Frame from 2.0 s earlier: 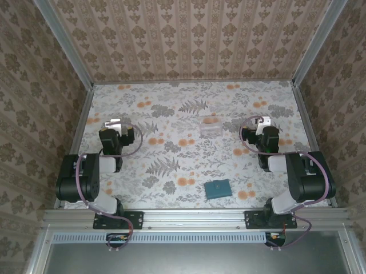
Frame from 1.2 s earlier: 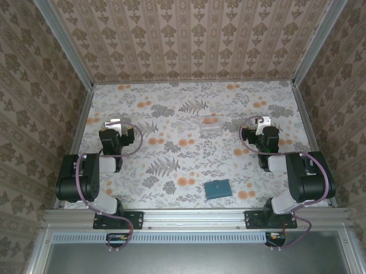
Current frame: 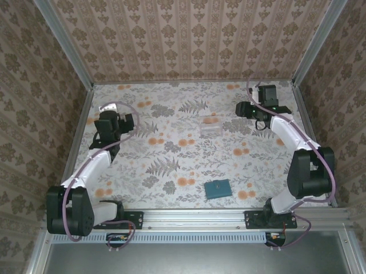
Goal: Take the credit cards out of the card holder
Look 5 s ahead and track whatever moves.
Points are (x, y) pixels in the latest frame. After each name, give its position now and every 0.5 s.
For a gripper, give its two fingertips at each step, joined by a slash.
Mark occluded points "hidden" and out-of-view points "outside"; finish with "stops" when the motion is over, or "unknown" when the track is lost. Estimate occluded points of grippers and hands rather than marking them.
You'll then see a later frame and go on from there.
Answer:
clear plastic card stand: (210, 126) (210, 126) (210, 126) (210, 126) (208, 127) (196, 130) stops
robot's left gripper: (105, 120)/(126, 116) (123, 130)/(141, 123) (130, 134)/(148, 127) stops
robot's right gripper: (238, 109)/(249, 110) (225, 116)/(232, 116) (220, 117)/(225, 117) (219, 119)/(221, 119) (217, 121)/(218, 121) (207, 125)/(208, 125) (207, 124)/(212, 125) (214, 136)/(225, 142) (220, 159)/(229, 179) (218, 178)/(226, 198) (212, 177)/(218, 195)

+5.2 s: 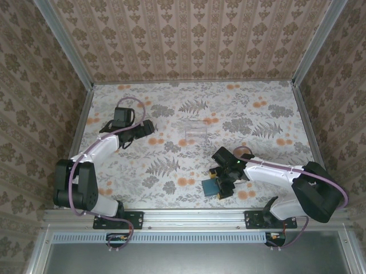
teal card holder: (216, 186) (214, 179) (208, 172) (204, 171) (204, 171) (202, 169) (198, 164) (194, 161) stops
robot's left gripper: (133, 134)/(150, 128) (133, 135)/(150, 129) (133, 134)/(150, 128) (143, 137)/(160, 133) (179, 160)/(190, 157) (190, 168)/(199, 165) (188, 156)/(193, 153) (182, 152)/(189, 150) (187, 160)/(195, 160) (188, 160)/(194, 161) (192, 160)/(193, 160)
robot's right gripper: (212, 179)/(218, 194) (213, 173)/(220, 185) (204, 164)/(217, 170) (195, 154)/(207, 155) (207, 161)/(218, 161) (208, 170)/(214, 172) (201, 163)/(205, 166) (201, 157)/(206, 159) (206, 155)/(210, 157) (202, 155)/(207, 157) (199, 159)/(203, 161)

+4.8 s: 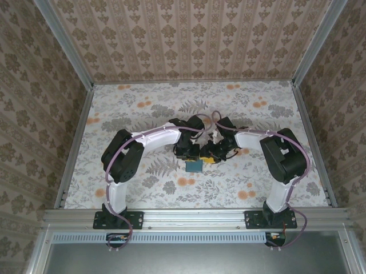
teal card holder: (194, 161) (194, 161) (196, 160) (197, 161) (199, 163) (200, 163) stops
robot's left gripper: (191, 160)/(193, 160) (191, 159)/(191, 159) (181, 159)/(186, 159) (183, 159)/(184, 159) (182, 164)/(182, 164) stops
robot's right gripper: (200, 158)/(204, 161) (201, 159)/(202, 160) (203, 159)/(206, 160) (202, 158)/(210, 160) (191, 156)/(210, 154) (193, 156)/(211, 155) (195, 153)/(212, 153) stops

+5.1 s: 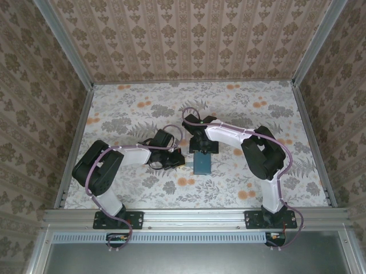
teal card holder: (202, 163) (203, 163) (204, 164) (203, 162) (194, 159) (195, 159) (200, 159) (198, 157) (197, 158) stops
black credit card: hidden (202, 164) (203, 164) (200, 162) (190, 159) (188, 159) (194, 159) (193, 158) stops
robot's left gripper: (184, 164)/(185, 164) (184, 164)/(184, 164) (184, 164)/(184, 163) (181, 162)/(181, 162) (168, 160)/(168, 160) (168, 160)/(169, 160) (174, 160)/(175, 160) (173, 160)/(175, 160) (169, 152)/(175, 151) (182, 155)/(185, 155) (181, 158)/(183, 158)
robot's right gripper: (197, 151)/(212, 151) (202, 150)/(216, 150) (210, 159)/(221, 159) (212, 161)/(214, 161) (205, 157)/(210, 158) (211, 162)/(220, 162) (214, 160)/(220, 160) (211, 156)/(214, 156) (210, 157)/(213, 157) (210, 156)/(214, 156) (205, 151)/(209, 151)

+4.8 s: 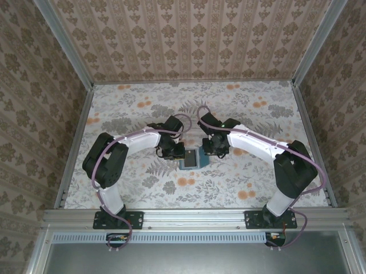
robot's right gripper: (209, 153)/(213, 153) (196, 151)/(200, 152) (203, 159)/(206, 159) (203, 159)/(206, 159) (195, 154)/(197, 155) (193, 155)/(195, 156) (196, 157)/(199, 158) (194, 156)/(197, 157) (192, 156)/(196, 158) (194, 155)/(198, 156) (195, 154)/(199, 155)

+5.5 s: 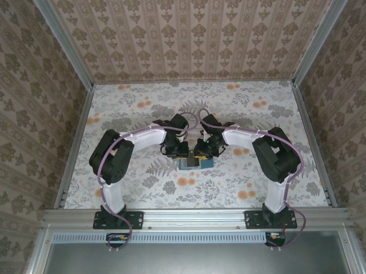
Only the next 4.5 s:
black credit card: (193, 158) (192, 158) (190, 158) (193, 157) (200, 158) (200, 157) (200, 157) (201, 156) (202, 149) (202, 137)
robot's left gripper: (183, 158)/(185, 158) (182, 158)/(184, 158) (182, 158)/(184, 158) (182, 158)/(184, 158) (182, 158)/(184, 158) (182, 158)/(184, 158) (181, 158)/(184, 158) (181, 157)/(183, 157) (179, 151)/(182, 152) (173, 152)/(176, 152)
robot's right gripper: (196, 156)/(200, 157) (194, 156)/(197, 157) (193, 155)/(195, 156) (197, 155)/(198, 155) (207, 156)/(208, 157) (207, 155)/(208, 155) (202, 154)/(203, 155) (203, 154)/(203, 154) (204, 147)/(204, 147) (205, 135)/(205, 135)

